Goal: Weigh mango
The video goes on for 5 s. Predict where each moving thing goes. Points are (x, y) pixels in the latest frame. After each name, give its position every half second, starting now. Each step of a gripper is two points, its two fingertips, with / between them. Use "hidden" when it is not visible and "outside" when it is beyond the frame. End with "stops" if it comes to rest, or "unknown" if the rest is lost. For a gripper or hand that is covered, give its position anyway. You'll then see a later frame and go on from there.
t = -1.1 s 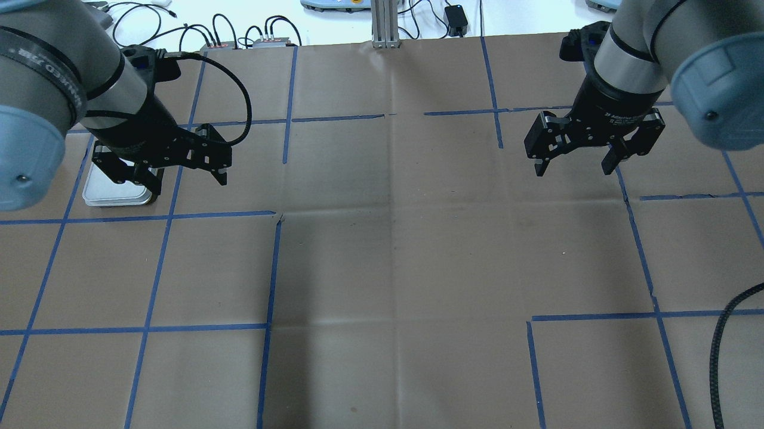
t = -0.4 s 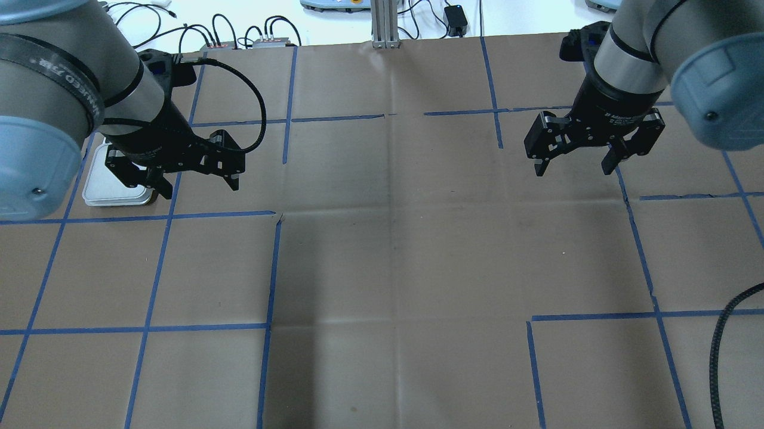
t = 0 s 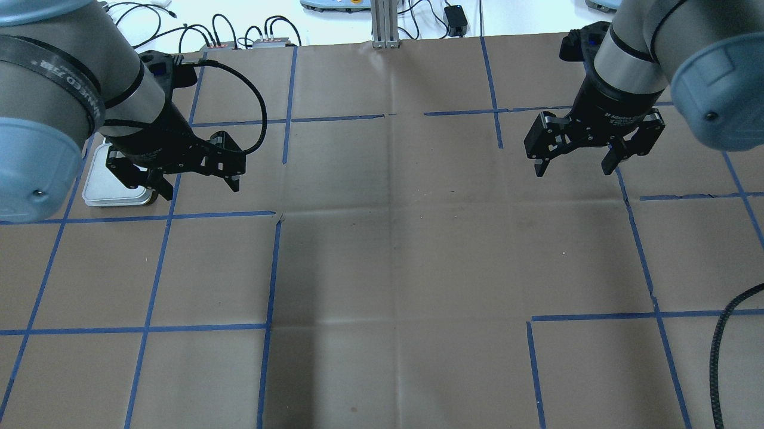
red-yellow mango: hidden hidden (24, 166) (24, 166) (24, 166) (24, 166) (24, 166) (21, 156) (46, 143) (88, 147) (108, 159)
robot's left gripper: (172, 193)/(233, 185) (162, 187)/(223, 179) (80, 175)/(139, 160) (9, 140)/(62, 128) outside/(20, 131) outside/(19, 146) outside/(28, 153) outside/(22, 149) (33, 129)/(59, 127) (86, 144)/(111, 144) (103, 156)/(127, 156)

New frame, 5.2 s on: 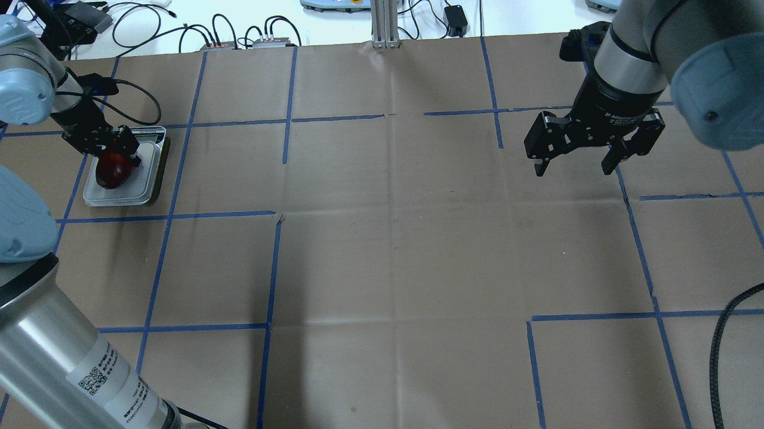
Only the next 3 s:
robot's left gripper: (103, 157)/(130, 157) (75, 140)/(114, 141) (66, 108)/(116, 108) (130, 114)/(194, 110) (157, 156)/(224, 151) (159, 158)/(225, 153) (163, 148)/(228, 144)

